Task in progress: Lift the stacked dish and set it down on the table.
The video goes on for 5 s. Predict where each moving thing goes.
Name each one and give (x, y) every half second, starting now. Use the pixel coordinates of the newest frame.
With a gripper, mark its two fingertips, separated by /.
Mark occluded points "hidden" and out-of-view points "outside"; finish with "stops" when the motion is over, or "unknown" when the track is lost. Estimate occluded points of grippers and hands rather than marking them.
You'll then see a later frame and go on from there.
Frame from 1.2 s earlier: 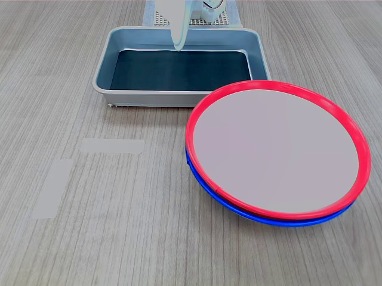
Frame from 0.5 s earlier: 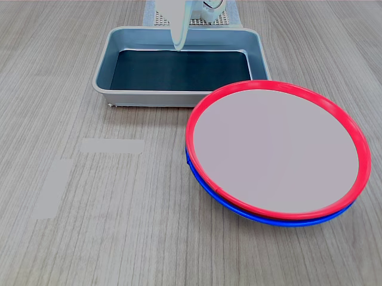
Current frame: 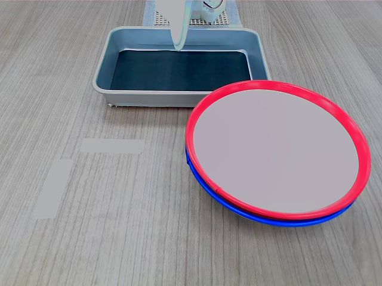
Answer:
red-rimmed white dish: (278, 150) (278, 150) (278, 150) (279, 150) (282, 147) (285, 138) (254, 94) (110, 105) (81, 146) (85, 154) (87, 153)
white robot gripper: (177, 47)/(178, 50) (198, 37)/(203, 35) (221, 48)/(223, 41) (248, 90)/(233, 79) (268, 106)/(245, 96) (265, 93)/(248, 83) (224, 48)/(218, 44) (113, 57)/(119, 51) (89, 99)/(98, 89) (100, 101)/(107, 90) (113, 93)/(119, 82)

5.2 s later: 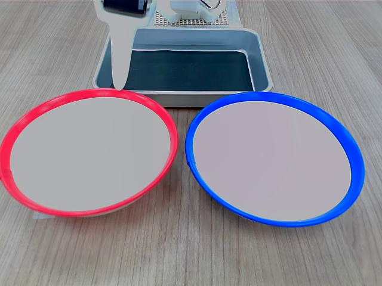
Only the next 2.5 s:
white robot gripper: (119, 89)/(124, 79) (168, 56)/(170, 57) (187, 45)/(188, 49) (184, 47)/(186, 50) stops

